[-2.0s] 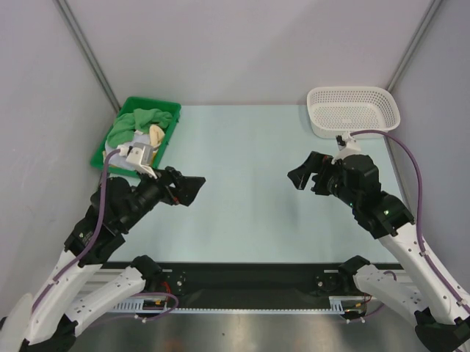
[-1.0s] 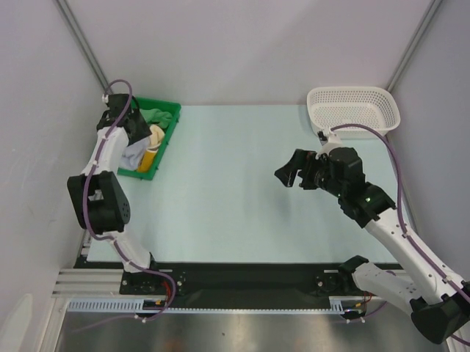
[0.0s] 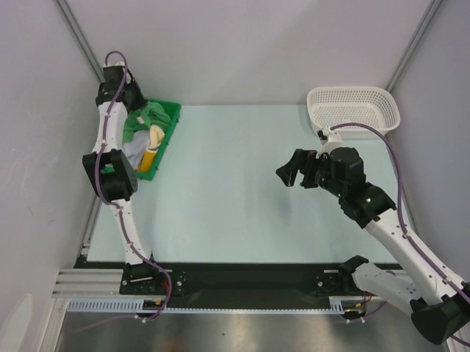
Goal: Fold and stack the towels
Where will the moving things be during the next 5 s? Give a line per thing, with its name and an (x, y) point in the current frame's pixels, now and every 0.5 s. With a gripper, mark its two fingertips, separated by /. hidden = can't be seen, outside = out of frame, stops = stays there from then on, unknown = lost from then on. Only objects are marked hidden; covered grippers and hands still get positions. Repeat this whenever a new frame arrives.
green towel: (143, 121) (220, 156) (250, 194) (254, 203) (254, 203) (254, 203) (253, 202) (248, 200) stops
robot's left gripper: (147, 103)/(147, 103) (224, 117)/(224, 117) (228, 220)/(238, 222) (236, 149)/(245, 148) (246, 158)/(254, 158) (252, 157)/(252, 157) (223, 156)/(223, 156) (203, 189)/(203, 189) stops
robot's right gripper: (277, 170)/(299, 169) (289, 168)/(312, 167) (286, 175)/(305, 176) (279, 156)/(283, 157) (278, 158)/(282, 158) (278, 158)/(282, 159) (270, 144)/(278, 144) (236, 151)/(242, 148) (235, 153)/(241, 151) (236, 149)/(242, 147) (240, 144)/(246, 142)

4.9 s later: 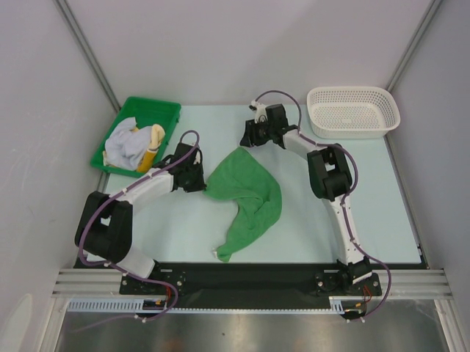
green towel: (248, 199) (248, 199) (252, 182) (257, 169) (264, 177) (258, 172) (248, 163) (250, 166) (272, 191) (251, 183) (241, 176)
robot's left gripper: (204, 188)/(204, 188) (205, 188)/(205, 188) (211, 134)/(211, 134) (214, 157)/(214, 157) (212, 137)/(212, 137) (219, 93)/(219, 93) (213, 97)/(213, 97) (217, 106)/(217, 106) (208, 150)/(208, 150) (213, 97)/(213, 97) (217, 110)/(217, 110)
robot's right gripper: (240, 144)/(247, 142) (238, 150)/(239, 150) (265, 118)/(265, 118) (327, 137)/(327, 137) (335, 118)/(335, 118) (294, 84)/(294, 84) (277, 93)/(277, 93) (290, 97)/(290, 97) (351, 145)/(351, 145) (309, 91)/(309, 91) (284, 107)/(284, 107)

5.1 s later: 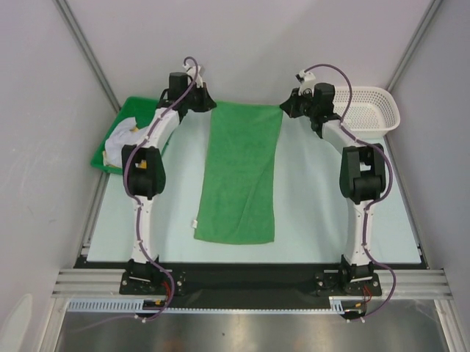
green towel: (240, 175) (236, 164) (235, 170) (234, 182) (235, 191) (235, 196) stops
robot's left gripper: (216, 105)/(216, 105) (203, 96)/(203, 96) (202, 104)/(202, 104) (198, 131)/(198, 131) (201, 168)/(201, 168) (197, 203)/(197, 203) (184, 204)/(195, 199) (193, 214)/(205, 208) (195, 217)/(204, 211) (192, 218)/(198, 214) (193, 217)/(196, 215)
robot's right gripper: (281, 105)/(281, 105) (276, 92)/(276, 92) (274, 108)/(274, 108) (270, 135)/(270, 135) (275, 178)/(275, 178) (270, 202)/(270, 202) (278, 209)/(281, 208) (274, 205)/(281, 208) (271, 209)/(277, 214) (273, 214)/(279, 218) (272, 217)/(275, 220)

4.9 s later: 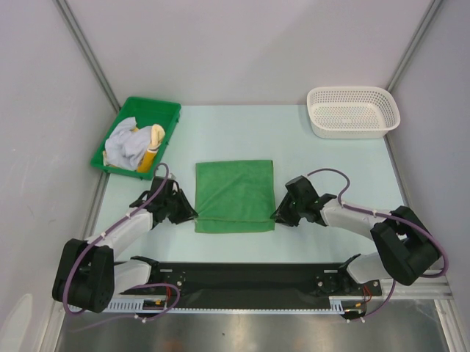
robot's left gripper: (193, 217)/(197, 215) (195, 216)/(195, 216) (196, 211)/(196, 211) (194, 223)/(194, 223) (197, 234)/(197, 234) (189, 233)/(189, 233) (182, 201)/(193, 196) (192, 180)/(201, 178) (193, 176)/(202, 175) (194, 173)/(201, 173) (198, 176)/(198, 176)
robot's right gripper: (272, 217)/(276, 220) (274, 217)/(274, 217) (275, 216)/(275, 216) (275, 222)/(275, 222) (279, 233)/(279, 233) (280, 232)/(280, 232) (276, 213)/(284, 216) (274, 177)/(281, 178) (273, 171)/(279, 172) (270, 172)/(275, 172) (271, 172)/(272, 172)

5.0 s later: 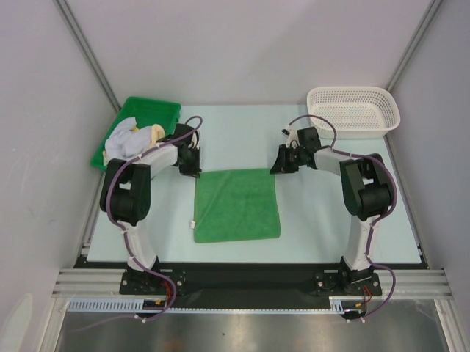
green towel: (236, 205) (235, 202) (234, 201) (234, 201) (234, 201) (234, 201) (235, 200) (237, 195) (248, 169) (254, 166) (255, 194)
robot's left gripper: (198, 176)/(198, 176) (196, 166)/(196, 166) (191, 164)/(199, 164) (197, 164)/(204, 165) (201, 164)/(208, 166) (201, 165)/(208, 167) (197, 165)/(202, 167) (198, 165)/(198, 165) (206, 143)/(206, 143) (209, 140)/(209, 140) (205, 164)/(205, 164)
robot's right gripper: (271, 172)/(272, 172) (274, 172)/(274, 172) (273, 169)/(278, 169) (272, 165)/(278, 165) (271, 168)/(275, 167) (274, 169)/(274, 169) (274, 169)/(274, 169) (276, 165)/(276, 165) (285, 141)/(285, 141) (301, 137)/(301, 137) (306, 158)/(306, 158)

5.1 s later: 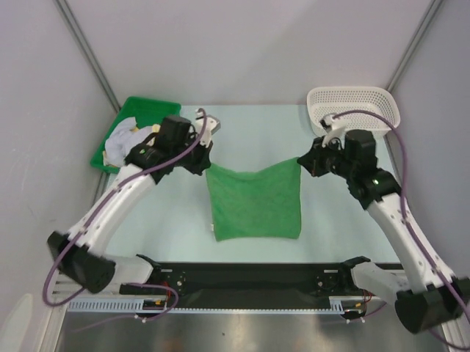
green towel: (255, 202) (252, 182) (251, 175) (250, 180) (250, 185) stops
robot's left gripper: (209, 164)/(209, 164) (216, 147)/(216, 147) (213, 143)/(213, 143) (214, 152)/(214, 152) (211, 171)/(211, 171) (212, 185)/(212, 185) (211, 188)/(211, 188) (202, 187)/(210, 191) (203, 192)/(214, 194) (202, 199)/(210, 199) (206, 194)/(216, 193)
robot's right gripper: (299, 159)/(299, 159) (289, 147)/(289, 147) (287, 142)/(287, 142) (291, 150)/(291, 150) (291, 171)/(291, 171) (293, 182)/(293, 182) (292, 188)/(292, 188) (293, 193)/(300, 193) (287, 189)/(294, 190) (288, 198)/(295, 200) (287, 198)/(294, 199)

